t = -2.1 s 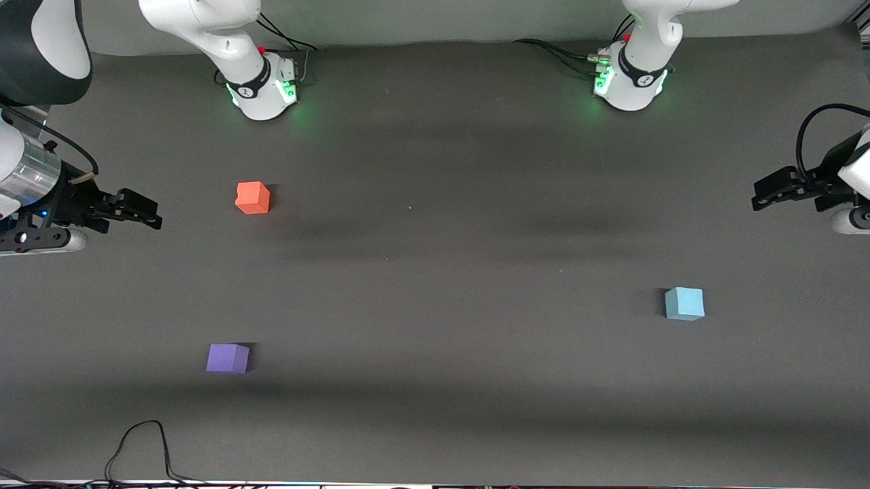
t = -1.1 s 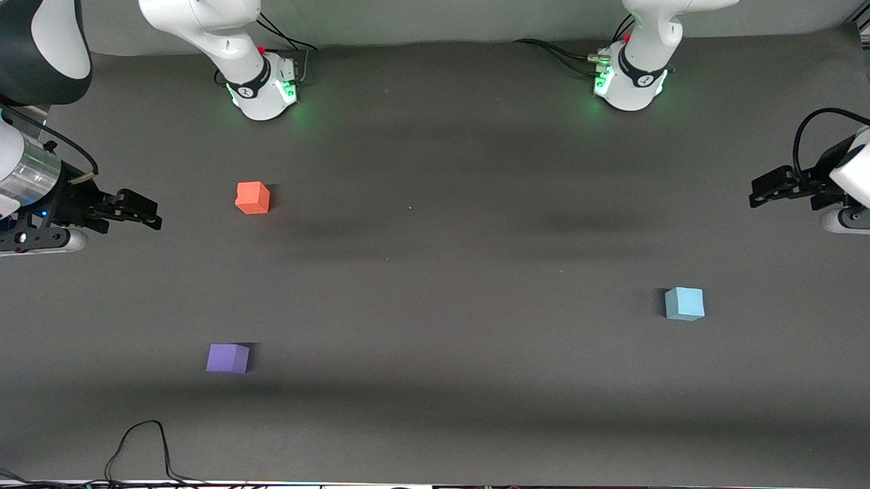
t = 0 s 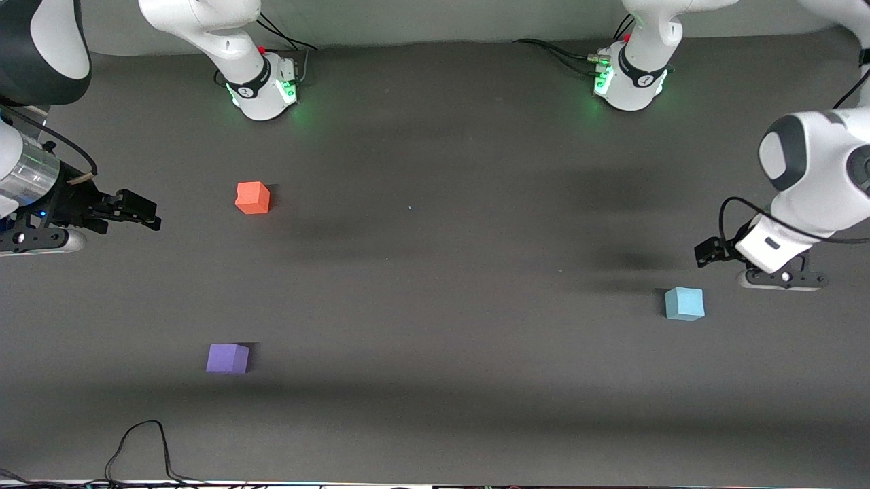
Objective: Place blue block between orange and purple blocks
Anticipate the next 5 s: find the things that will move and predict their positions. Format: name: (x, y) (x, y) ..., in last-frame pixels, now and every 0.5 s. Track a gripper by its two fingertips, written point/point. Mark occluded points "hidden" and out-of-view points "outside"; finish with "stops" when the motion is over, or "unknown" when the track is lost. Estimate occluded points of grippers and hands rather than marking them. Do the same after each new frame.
light blue block: (684, 303) (684, 303) (684, 303) (684, 303) (689, 307) (682, 294) (665, 277) (551, 244) (452, 228) (423, 230) (418, 234)
robot's left gripper: (701, 264)/(745, 266) (682, 292)/(723, 293) (668, 302)/(706, 304) (674, 306)/(696, 307) (680, 309)/(701, 310) (716, 296)/(740, 297) (679, 278)/(706, 277) (541, 250)/(567, 246) (432, 231)/(454, 227) (403, 228)/(421, 223) (404, 239)/(422, 234)

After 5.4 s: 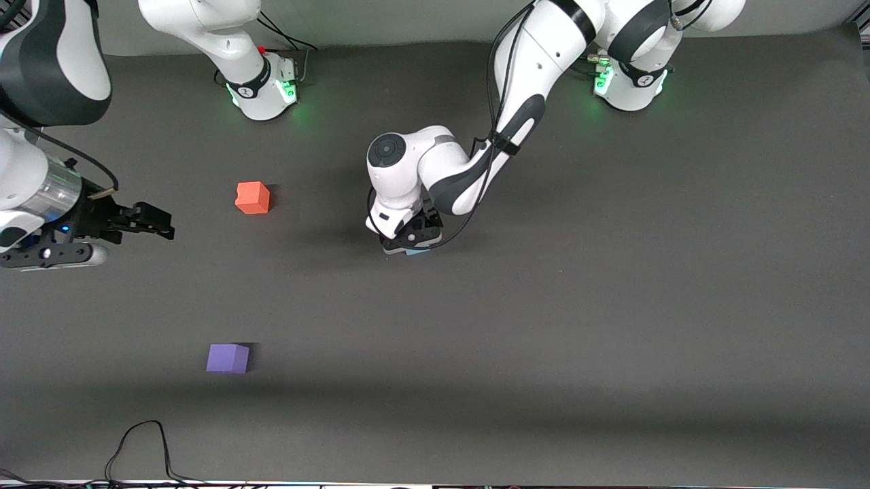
light blue block: (415, 238) (415, 238) (415, 238) (415, 238) (415, 238) (415, 238) (352, 236) (278, 234) (227, 246) (214, 262) (237, 267)
robot's left gripper: (397, 244)/(429, 235) (423, 266)/(463, 254) (578, 281)/(625, 272) (726, 259)/(776, 258) (759, 238)/(815, 234) (753, 228)/(809, 224) (769, 224)/(827, 220) (759, 219)/(818, 217) (754, 218)/(813, 217) (751, 217)/(809, 217) (748, 215)/(805, 215)
robot's right gripper: (122, 238)/(170, 235) (183, 232)/(232, 221) (304, 234)/(346, 216) (380, 234)/(416, 221) (393, 245)/(426, 234) (395, 246)/(422, 238) (387, 244)/(406, 240) (287, 240)/(310, 240) (178, 244)/(199, 243) (214, 268)/(233, 267) (233, 273)/(251, 271)

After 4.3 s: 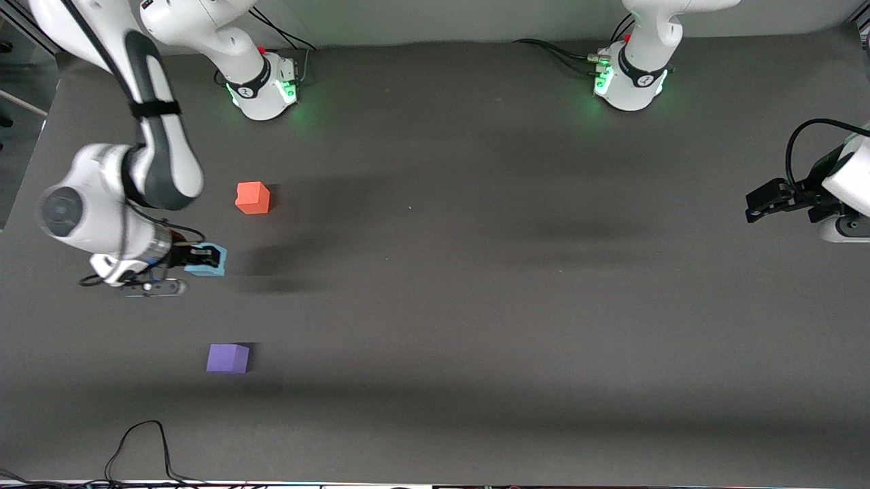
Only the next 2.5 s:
light blue block: (205, 259) (228, 265) (243, 269) stops
robot's right gripper: (195, 264)/(216, 263) (233, 272)/(251, 270) (229, 274)/(253, 272) (216, 274)/(249, 269) (181, 255)/(221, 245) (134, 207)/(181, 194)

